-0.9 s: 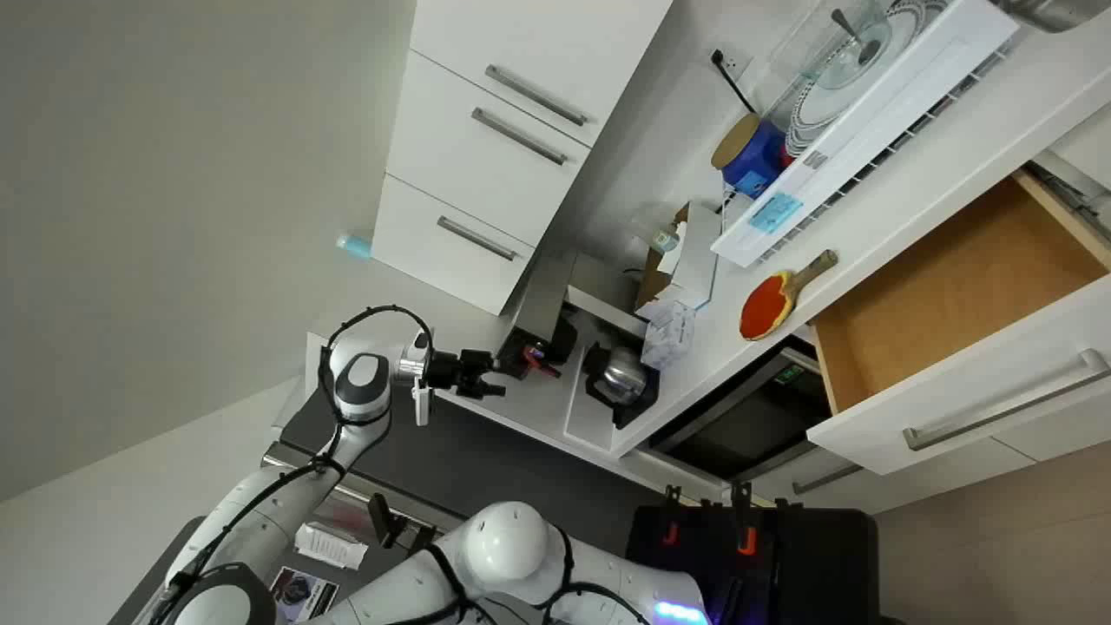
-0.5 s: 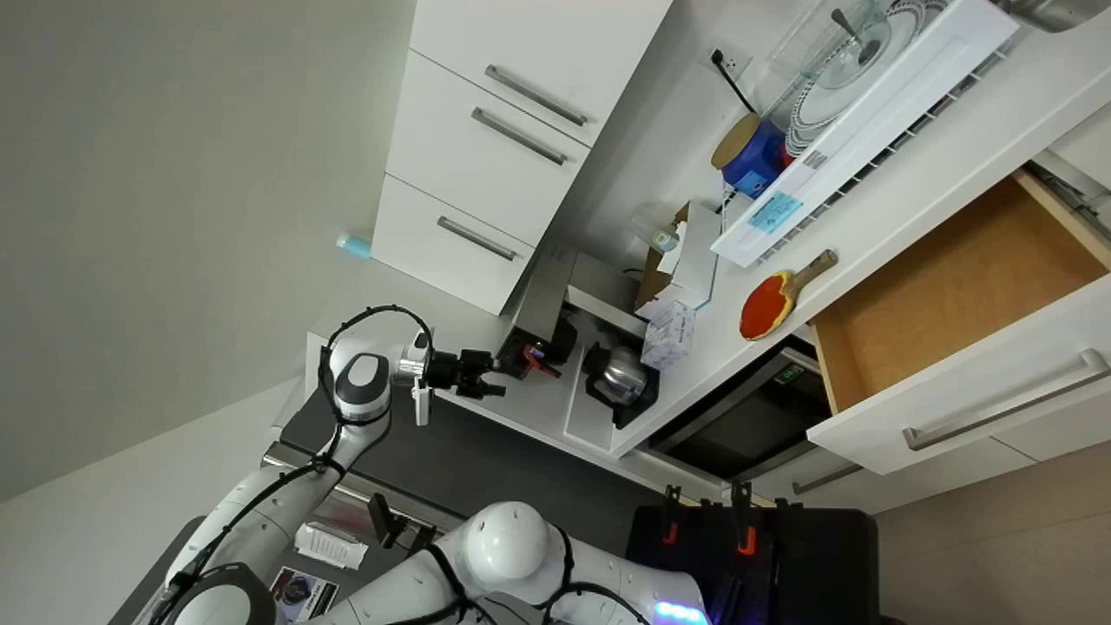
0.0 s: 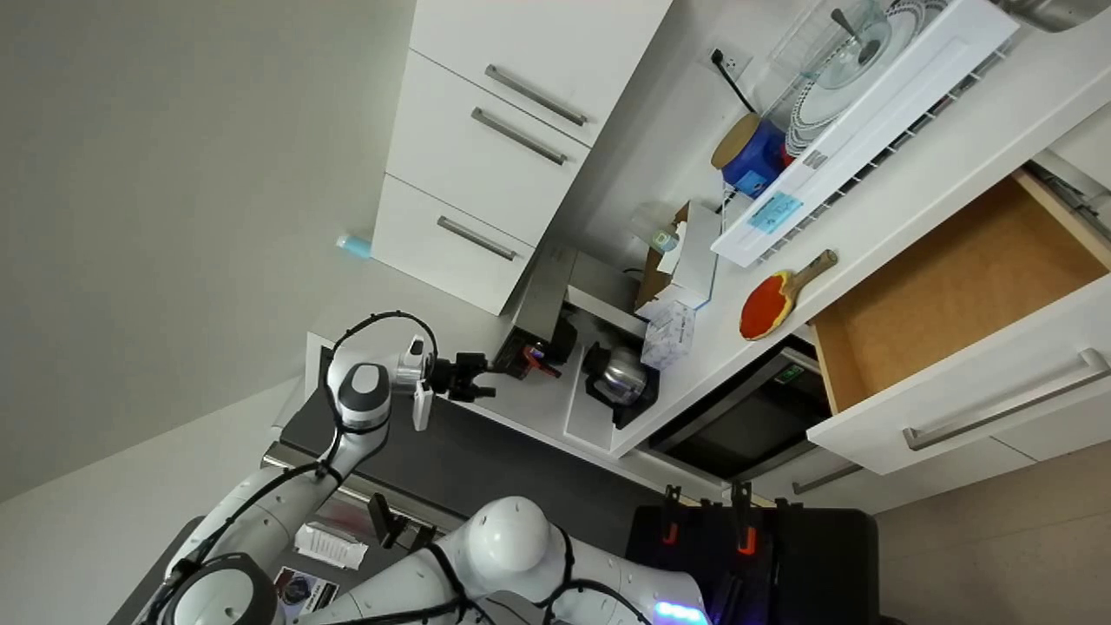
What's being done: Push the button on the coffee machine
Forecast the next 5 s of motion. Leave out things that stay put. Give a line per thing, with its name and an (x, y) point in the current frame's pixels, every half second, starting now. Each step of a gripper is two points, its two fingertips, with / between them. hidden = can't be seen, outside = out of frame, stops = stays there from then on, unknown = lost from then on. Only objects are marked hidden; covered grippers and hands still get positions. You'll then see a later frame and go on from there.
gripper: (504, 369)/(496, 391) (501, 375)/(490, 395) (506, 383)/(494, 400) (507, 384)/(495, 400) (508, 383)/(501, 390) (505, 384)/(505, 384) (511, 379)/(511, 379) stops

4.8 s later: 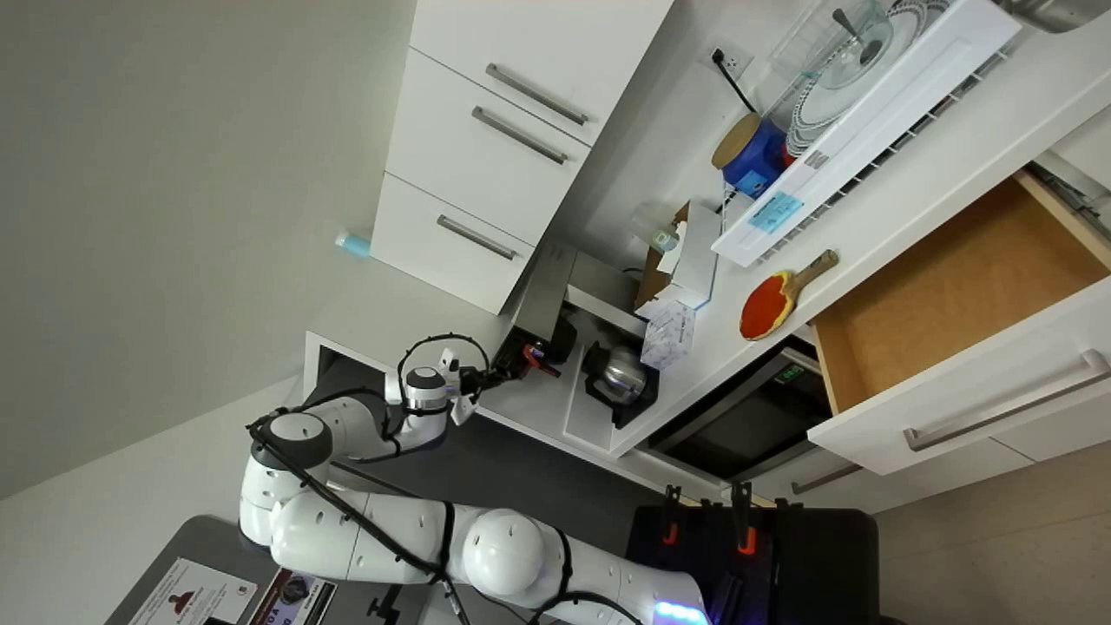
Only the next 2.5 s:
gripper: (516, 375)/(516, 376) (516, 374)/(515, 375) (516, 372)/(515, 372) (516, 370)/(516, 371) (511, 378)/(511, 378) (500, 392)/(500, 392)

